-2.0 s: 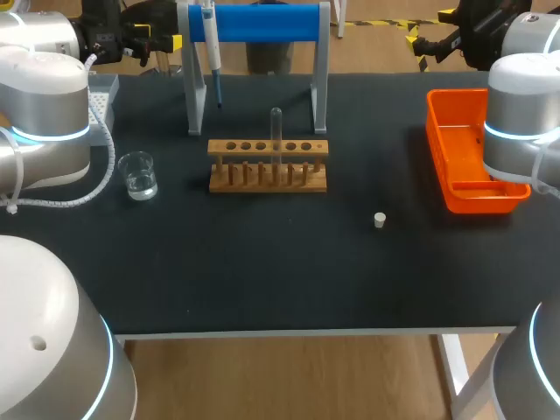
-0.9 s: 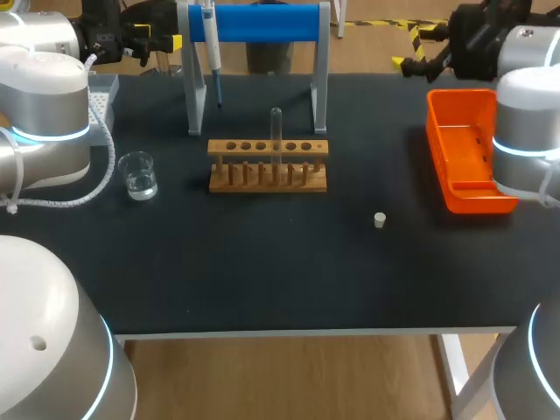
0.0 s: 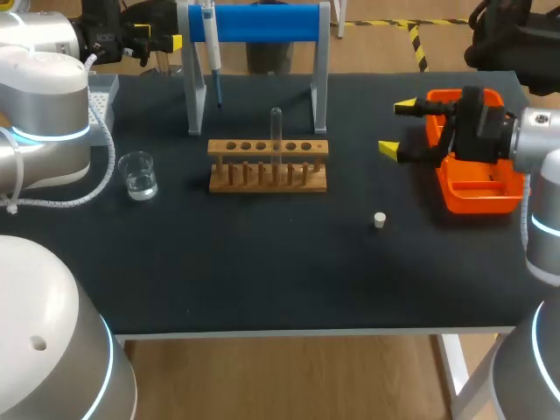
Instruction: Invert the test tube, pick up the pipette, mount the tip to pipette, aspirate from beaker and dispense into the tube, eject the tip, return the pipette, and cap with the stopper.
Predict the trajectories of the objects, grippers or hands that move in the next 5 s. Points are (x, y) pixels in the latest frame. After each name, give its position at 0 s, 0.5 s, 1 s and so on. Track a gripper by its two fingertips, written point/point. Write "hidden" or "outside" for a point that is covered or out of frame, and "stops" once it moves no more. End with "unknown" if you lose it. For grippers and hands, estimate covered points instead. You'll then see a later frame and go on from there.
robot's left gripper: (151, 29)/(179, 38) (151, 29)/(179, 38) (161, 35)/(188, 46) (189, 87)/(216, 110) (201, 115)/(227, 144) (195, 119)/(223, 146) stops
robot's right gripper: (377, 143)/(390, 110) (375, 146)/(389, 113) (376, 146)/(390, 113) (375, 147)/(389, 113) (375, 146)/(389, 113) (375, 146)/(389, 113) (375, 146)/(389, 113) (344, 140)/(349, 106) (312, 131)/(309, 100) (289, 135)/(284, 106) (279, 140)/(271, 110)

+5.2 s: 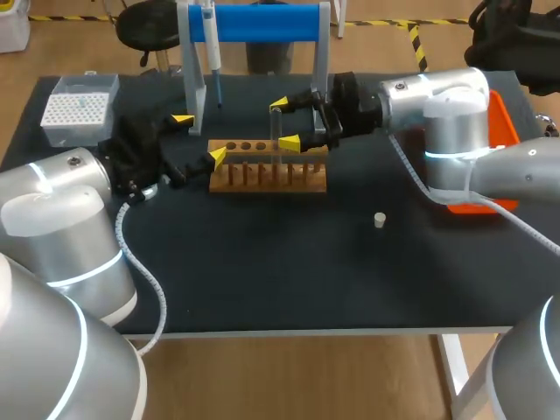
clear glass test tube: (277, 145) (277, 145) (277, 145) (277, 144) (277, 144) (275, 139) (275, 134) (275, 129) (275, 123) (278, 119) (281, 119)
robot's right gripper: (276, 142)/(267, 112) (272, 141)/(265, 112) (265, 141)/(260, 118) (264, 135)/(262, 124) (264, 131)/(263, 124) (263, 125)/(262, 118) (263, 119)/(262, 112) (263, 112)/(262, 105) (263, 105)/(262, 98) (266, 100)/(265, 92) (268, 100)/(267, 93)

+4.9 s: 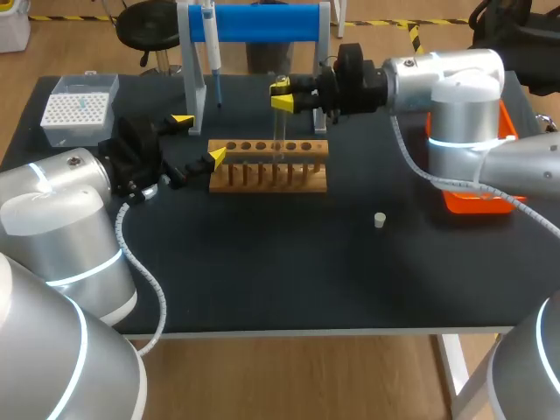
clear glass test tube: (280, 118) (283, 124) (288, 129) (296, 136) (300, 139) (303, 135) stops
robot's left gripper: (195, 121)/(223, 148) (195, 121)/(223, 148) (195, 121)/(223, 148) (195, 121)/(223, 148) (195, 121)/(223, 148) (195, 121)/(223, 148) (195, 121)/(223, 148) (195, 121)/(223, 148) (208, 111)/(229, 154) (200, 112)/(215, 159) (205, 109)/(221, 155)
robot's right gripper: (268, 100)/(267, 93) (269, 97)/(267, 92) (275, 92)/(274, 91) (281, 101)/(280, 105) (281, 110)/(281, 118) (283, 105)/(282, 113) stops

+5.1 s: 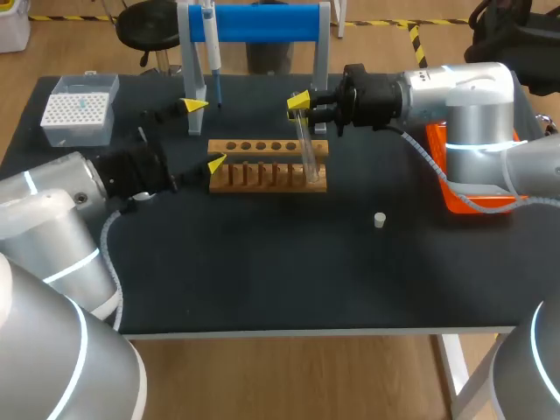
robot's left gripper: (209, 106)/(225, 152) (244, 122)/(249, 158) (276, 128)/(272, 159) (299, 133)/(294, 163) (315, 134)/(309, 165) (322, 135)/(314, 165) (322, 140)/(317, 160) (323, 141)/(318, 160) (323, 143)/(319, 158) (320, 148)/(319, 155) (321, 148)/(319, 155)
robot's right gripper: (285, 106)/(285, 114) (285, 106)/(285, 114) (285, 106)/(285, 114) (285, 106)/(285, 114) (285, 106)/(285, 114) (285, 106)/(285, 114) (285, 106)/(285, 114) (285, 106)/(285, 114) (285, 106)/(285, 114) (285, 105)/(284, 113) (285, 93)/(284, 126)

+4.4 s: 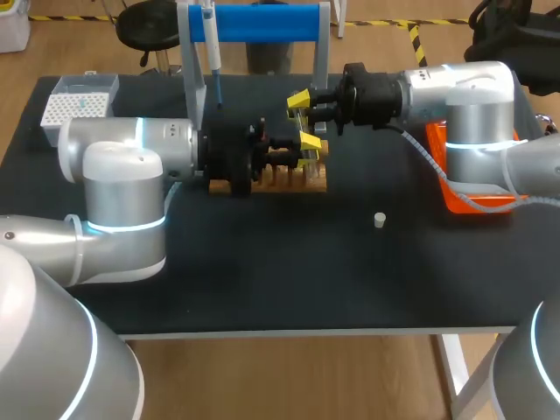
robot's right gripper: (285, 105)/(284, 113) (285, 95)/(284, 123) (313, 92)/(311, 118) (352, 119)/(353, 123) (336, 155)/(346, 136) (329, 169)/(342, 133) (322, 163)/(342, 131) (319, 157)/(338, 129) (309, 158)/(328, 132) (304, 167)/(323, 142) (301, 174)/(321, 149)

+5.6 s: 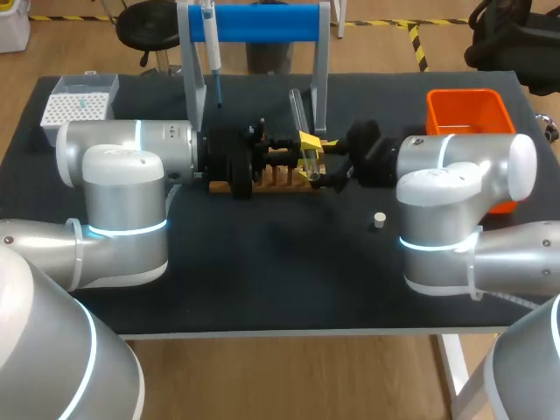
clear glass test tube: (304, 134) (304, 134) (304, 134) (302, 121) (294, 108) (285, 99) (281, 94) (281, 93) (279, 95) (274, 96) (275, 101)
robot's left gripper: (321, 148)/(319, 155) (321, 148)/(319, 155) (321, 148)/(319, 155) (317, 135)/(316, 143) (312, 100)/(312, 112) (302, 91)/(302, 102) (293, 71)/(294, 79) (294, 76)/(296, 84) (290, 75)/(291, 82) (285, 77)/(286, 83) (285, 82)/(287, 88)

